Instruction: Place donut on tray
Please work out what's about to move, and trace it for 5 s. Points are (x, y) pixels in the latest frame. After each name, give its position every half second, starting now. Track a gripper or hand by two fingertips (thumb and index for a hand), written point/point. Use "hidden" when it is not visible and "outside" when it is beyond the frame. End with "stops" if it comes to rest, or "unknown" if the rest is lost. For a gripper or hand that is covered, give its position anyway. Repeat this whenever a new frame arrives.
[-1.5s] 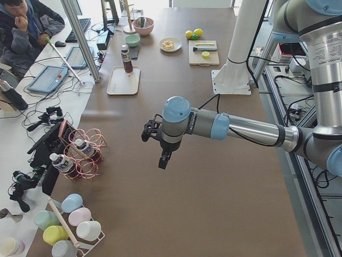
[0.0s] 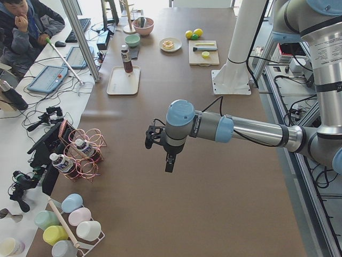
glazed donut: (168, 44) (168, 44) (168, 44) (168, 44) (168, 44) (168, 44) (168, 44) (167, 44) (166, 43) (164, 38) (164, 39)
round white plate: (170, 45) (170, 45) (170, 45) (170, 45) (170, 45) (170, 45) (170, 45) (169, 45) (168, 44) (166, 39) (166, 39)
hand on the left: (19, 16)/(25, 16) (32, 30)/(36, 31) (43, 42)/(45, 45) (43, 43)/(46, 45) (44, 43)/(46, 45) (44, 43)/(46, 46) (43, 37)/(45, 39) (40, 23)/(43, 22) (38, 13)/(41, 11) stops
robot's left gripper: (168, 169)/(171, 151) (169, 170)/(172, 152) (170, 171)/(174, 153) (170, 171)/(174, 153) (170, 171)/(174, 153) (171, 171)/(174, 153) (172, 172)/(175, 154) (172, 172)/(175, 153) (171, 172)/(174, 153) (166, 161)/(169, 143) (160, 115)/(161, 100)
robot's right gripper: (173, 2)/outside (173, 2)/outside (174, 5)/(173, 2) (172, 18)/(172, 14) (170, 32)/(170, 28) (169, 38)/(170, 35) (170, 40)/(171, 38) (170, 41)/(170, 40) (168, 39)/(168, 39) (166, 33)/(166, 33) (167, 33)/(167, 33)

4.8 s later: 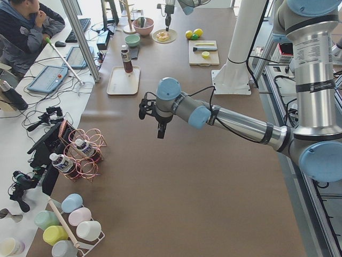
glazed donut: (163, 36) (166, 42) (168, 48) (171, 54) (172, 56) (174, 57) (175, 57) (174, 58) (168, 61) (150, 69) (130, 77)
round white plate: (165, 36) (167, 42) (170, 49) (172, 55) (174, 56) (176, 57) (177, 57) (176, 58) (170, 61) (153, 69) (133, 77)
robot's left gripper: (160, 137)/(163, 121) (164, 96)/(163, 82) (173, 77)/(170, 65) (182, 70)/(178, 59) (184, 70)/(180, 59) (183, 69)/(180, 60) (183, 68)/(180, 62) (180, 66)/(180, 66) (178, 68)/(177, 67) (156, 75)/(156, 75) (132, 86)/(131, 86)
robot's right gripper: (167, 32)/(167, 32) (169, 36)/(169, 36) (173, 41)/(174, 41) (176, 48)/(176, 48) (179, 50)/(179, 50) (180, 50)/(180, 50) (181, 50)/(181, 50) (182, 50)/(182, 50) (181, 47)/(182, 46) (179, 43)/(181, 41) (177, 40)/(177, 37)

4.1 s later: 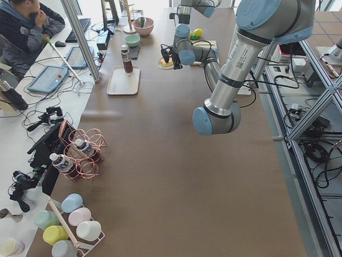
glazed donut: (166, 62) (146, 71) (125, 79) (117, 82) stops
round white plate: (169, 62) (149, 71) (129, 79) (121, 83) stops
robot's left gripper: (175, 69)/(175, 69) (149, 78)/(148, 78) (130, 88)/(129, 87) (128, 90)/(127, 89) (129, 90)/(127, 87) (140, 95)/(137, 86) (148, 105)/(150, 96) (151, 129)/(157, 117) (162, 157)/(170, 142) (171, 172)/(178, 156) (171, 178)/(178, 161)
robot's right gripper: (181, 45)/(182, 44) (179, 43)/(181, 41) (175, 38)/(176, 35) (170, 31)/(171, 28) (169, 29)/(170, 26) (169, 27)/(170, 24) (168, 20)/(168, 16) (170, 15)/(169, 11) (175, 10)/(174, 6) (176, 8)/(175, 4) (175, 7)/(174, 3)

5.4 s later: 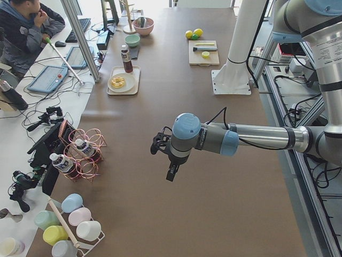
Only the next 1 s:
hand on the left: (38, 13)/(41, 10) (38, 25)/(41, 24) (38, 37)/(41, 38)

